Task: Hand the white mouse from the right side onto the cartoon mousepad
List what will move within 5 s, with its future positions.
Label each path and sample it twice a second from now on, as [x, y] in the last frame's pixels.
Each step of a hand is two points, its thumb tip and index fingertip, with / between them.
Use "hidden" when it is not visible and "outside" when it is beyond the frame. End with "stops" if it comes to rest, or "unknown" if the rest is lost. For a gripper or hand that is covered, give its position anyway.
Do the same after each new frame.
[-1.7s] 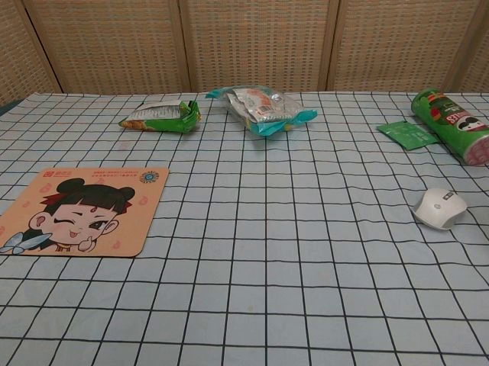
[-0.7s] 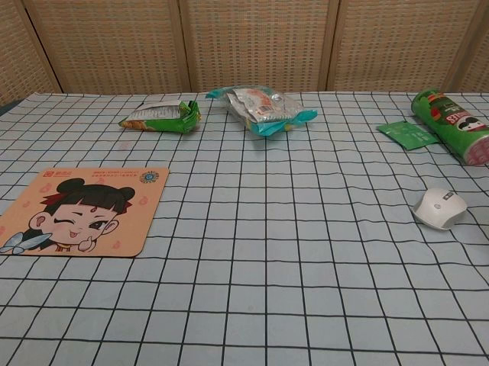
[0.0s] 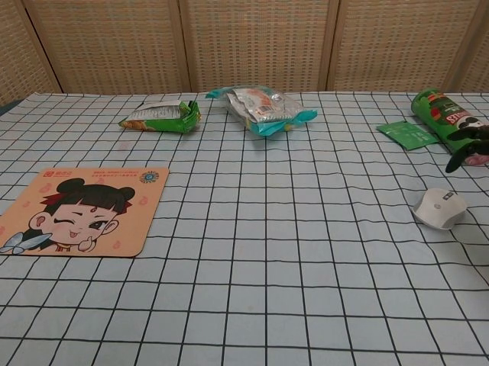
white computer mouse: [440, 208] [440, 208] [440, 208] [437, 208] [428, 204] [404, 193] [337, 192] [290, 207] [269, 219] [263, 220] [262, 217]
right robot hand: [487, 223]/[448, 171] [476, 230]/[427, 171] [468, 233]/[423, 183] [454, 230]/[418, 189] [438, 225]/[409, 191] [413, 216]/[386, 180] [350, 215]/[317, 184] [307, 226]/[269, 201] [288, 236]/[249, 214] [282, 237]/[244, 216] [280, 232]/[237, 208]

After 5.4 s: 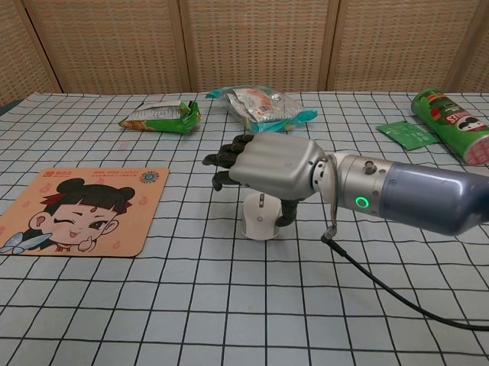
white computer mouse: [261, 216] [261, 216] [261, 216] [261, 216] [261, 216] [261, 216] [261, 216] [261, 216] [260, 212] [223, 200] [135, 181]
left robot hand: outside outside outside outside [32, 183]/[74, 96] [140, 189]/[197, 127] [194, 206]/[255, 160] [229, 218]/[288, 181] [239, 221]/[292, 194] [202, 212]/[245, 189] [114, 195]/[156, 171]
right robot hand: [277, 223]/[218, 189] [344, 189]/[295, 133] [434, 202]/[394, 127] outside outside outside outside outside outside outside outside

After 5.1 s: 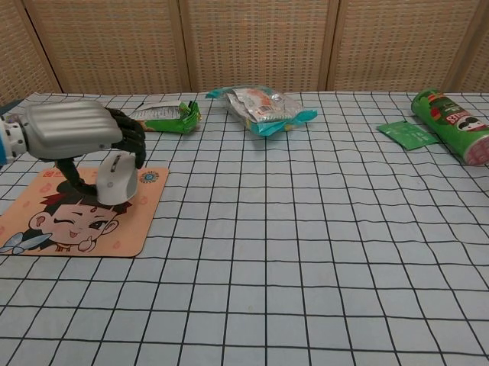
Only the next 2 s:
white computer mouse: [117, 178] [63, 185] [79, 201] [86, 208] [86, 208]
left robot hand: [96, 191]/[138, 167] [39, 196]/[86, 175] [55, 210]/[108, 186] [59, 207]/[131, 166] [60, 183]/[125, 125]

